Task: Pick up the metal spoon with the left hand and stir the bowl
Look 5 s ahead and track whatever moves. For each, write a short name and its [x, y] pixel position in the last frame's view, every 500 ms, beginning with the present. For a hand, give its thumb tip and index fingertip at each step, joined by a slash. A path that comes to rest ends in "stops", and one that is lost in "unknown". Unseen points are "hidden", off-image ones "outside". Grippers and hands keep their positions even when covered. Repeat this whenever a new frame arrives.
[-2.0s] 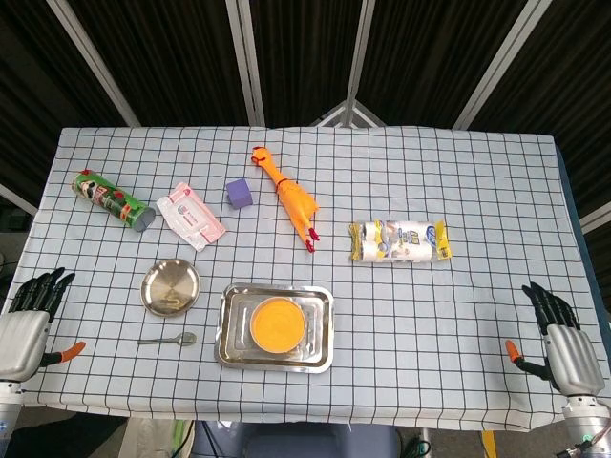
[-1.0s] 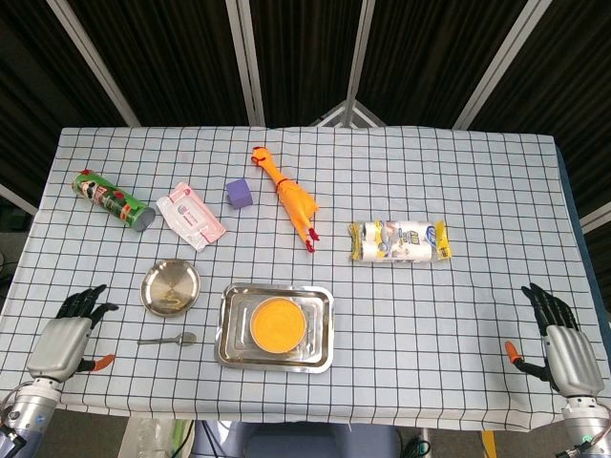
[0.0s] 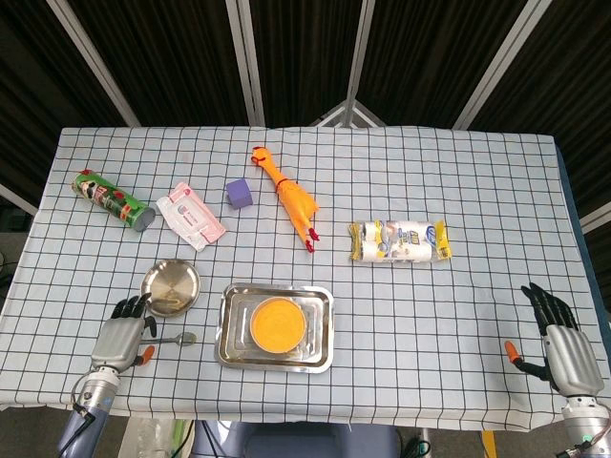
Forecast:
metal spoon: [169, 340] [169, 340] [168, 340] [168, 340] [168, 340] [168, 341] [171, 339] [187, 324] [232, 315] [256, 314] [260, 316]
left robot hand: [153, 346]/[154, 336] [152, 346]/[153, 338] [151, 344]/[153, 339] [151, 344]/[153, 339] [151, 344]/[153, 339] [151, 344]/[153, 339] [154, 339]/[156, 334] [171, 322]/[173, 318] [216, 313]/[219, 307] [241, 311]/[244, 305] [245, 311]/[249, 306]

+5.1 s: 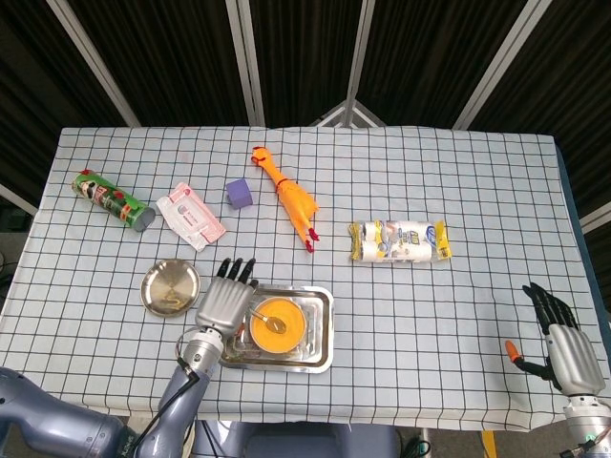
left robot hand: [245, 311]/[249, 305] [233, 305]/[237, 298] [239, 307]/[243, 301] [244, 309]/[248, 302] stops

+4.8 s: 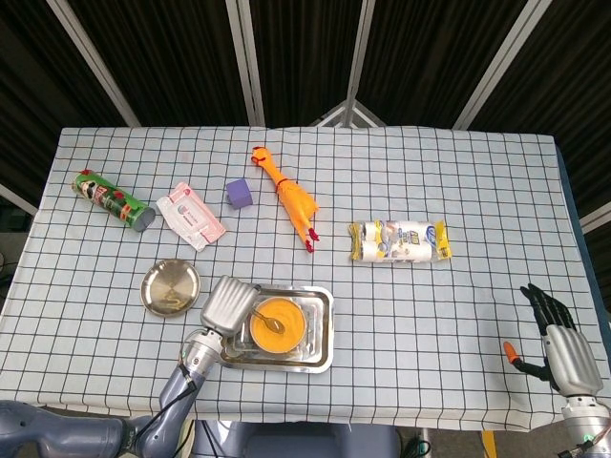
metal spoon: [261, 316] [257, 313] [251, 316] [246, 321] [254, 322] [255, 326] [257, 328] [262, 328] [265, 321] [265, 321] [261, 328]
left robot hand: [246, 309]/[250, 303] [242, 306]/[246, 301] [236, 310]/[239, 305] [231, 316]/[234, 310] [238, 317]/[242, 311] [240, 320]/[244, 314] [243, 322]/[246, 316] [247, 321]/[250, 316] [249, 314]/[253, 309] [248, 315]/[252, 309] [244, 322]/[247, 316]

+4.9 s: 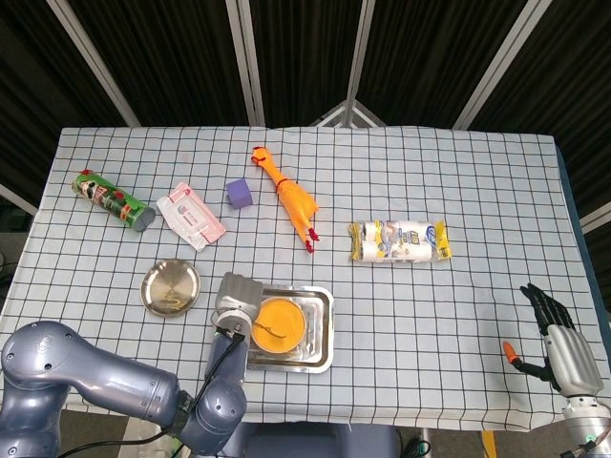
metal spoon: [260, 326] [264, 332] [264, 323] [263, 316] [262, 312] [263, 314] [258, 313] [260, 311] [261, 318] [260, 320] [255, 323]
left robot hand: [243, 321]/[246, 315] [246, 326]/[250, 321] [247, 317]/[251, 311] [245, 311]/[249, 305] [244, 308]/[248, 302] [244, 310]/[248, 304] [240, 309]/[244, 303] [242, 308]/[246, 302] [243, 314]/[247, 308] [242, 315]/[246, 310] [238, 319]/[242, 313]

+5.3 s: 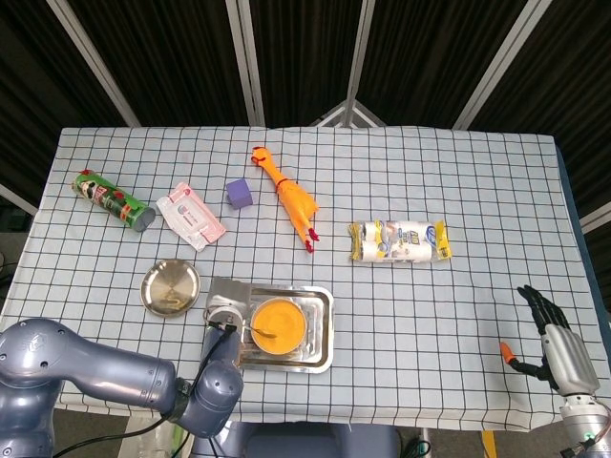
metal spoon: [250, 328] [257, 325] [259, 315] [256, 323] [245, 320] [248, 324] [256, 326] [266, 320] [268, 316] [267, 315] [265, 320]
left robot hand: [234, 324]/[238, 319] [239, 323]/[243, 317] [241, 312]/[244, 306] [238, 319]/[242, 313] [228, 313]/[230, 307] [231, 315]/[232, 309] [238, 317]/[240, 309] [248, 311]/[249, 304] [250, 308]/[251, 301] [248, 308]/[250, 302] [246, 315]/[248, 309]

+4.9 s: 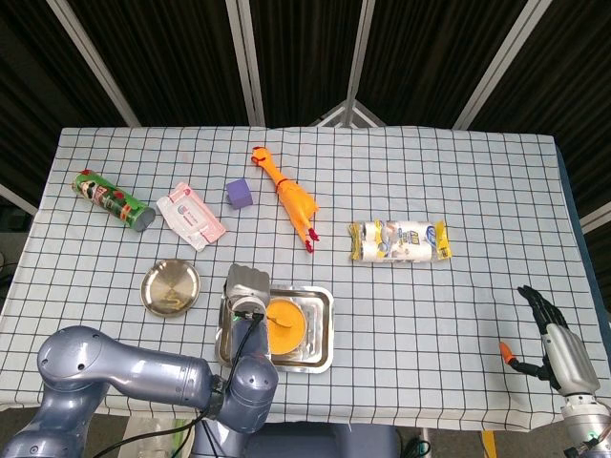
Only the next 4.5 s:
metal spoon: [266, 318] [258, 330] [253, 322] [252, 312] [241, 292] [194, 282] [160, 282] [160, 287] stops
left robot hand: [247, 312]/[250, 305] [239, 328]/[242, 323] [235, 323]/[238, 317] [235, 312]/[237, 306] [223, 293]/[225, 287] [177, 283]/[178, 277] [146, 282]/[144, 276] [144, 289]/[142, 280] [143, 299]/[141, 271] [140, 298]/[138, 249]

